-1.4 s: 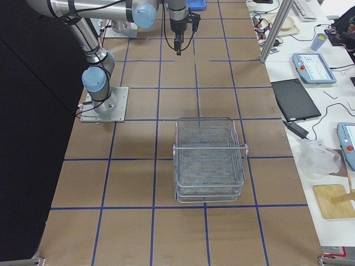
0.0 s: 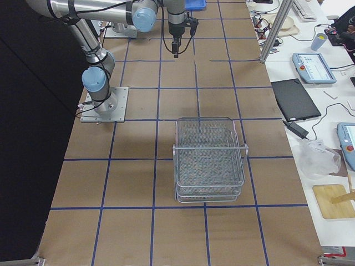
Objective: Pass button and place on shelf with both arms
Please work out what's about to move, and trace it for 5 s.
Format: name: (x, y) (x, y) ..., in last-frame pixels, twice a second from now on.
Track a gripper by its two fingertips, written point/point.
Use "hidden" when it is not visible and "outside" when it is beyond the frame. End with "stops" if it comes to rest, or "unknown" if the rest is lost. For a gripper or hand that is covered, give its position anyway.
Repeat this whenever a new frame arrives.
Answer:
robot's left gripper: outside outside outside outside outside outside outside outside outside (198, 2)/(192, 3) (200, 7)/(194, 7)
robot's right gripper: (180, 46)/(176, 58) (180, 45)/(176, 57) (180, 42)/(175, 54) (182, 35)/(174, 47) (183, 31)/(171, 43) (182, 30)/(171, 42) (183, 29)/(171, 40) (188, 23)/(173, 30) (195, 20)/(179, 25) (198, 17)/(181, 19) (202, 17)/(185, 18)

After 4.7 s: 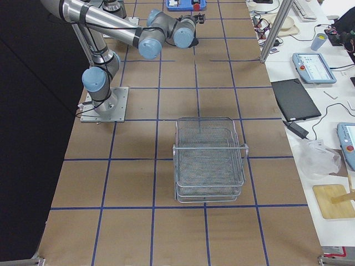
red push button: (196, 7) (196, 10) (196, 12) (196, 14) (195, 14) (195, 14) (194, 14) (194, 14) (194, 14) (194, 14) hidden
robot's left gripper: (199, 5)/(194, 5) (201, 7)/(195, 8) (200, 11)/(194, 12) (199, 12)/(193, 13) stops

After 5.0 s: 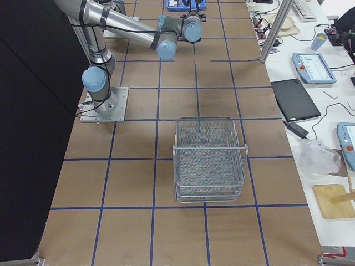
red push button: hidden hidden hidden hidden hidden hidden (195, 66) (196, 85) (204, 97) (208, 106) (210, 114)
robot's left gripper: (198, 13)/(192, 14) (198, 13)/(191, 14) (199, 11)/(187, 13) (203, 4)/(189, 7) outside outside outside outside stops
robot's right gripper: (197, 15)/(190, 15) (197, 16)/(190, 16) (197, 16)/(191, 16) (199, 20)/(192, 20) (206, 29)/(200, 30) (201, 49)/(195, 51) (198, 64)/(193, 68) (197, 82)/(194, 86) (206, 93)/(204, 98) (212, 102)/(211, 108) (214, 116)/(213, 122)

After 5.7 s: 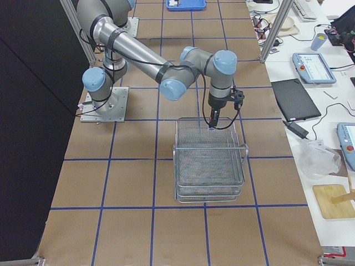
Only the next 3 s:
robot's right gripper: (213, 121)/(212, 127) (210, 124)/(209, 130) (208, 116)/(205, 131) (192, 89)/(187, 104) (189, 53)/(186, 64) (177, 45)/(175, 56) (175, 41)/(174, 53)

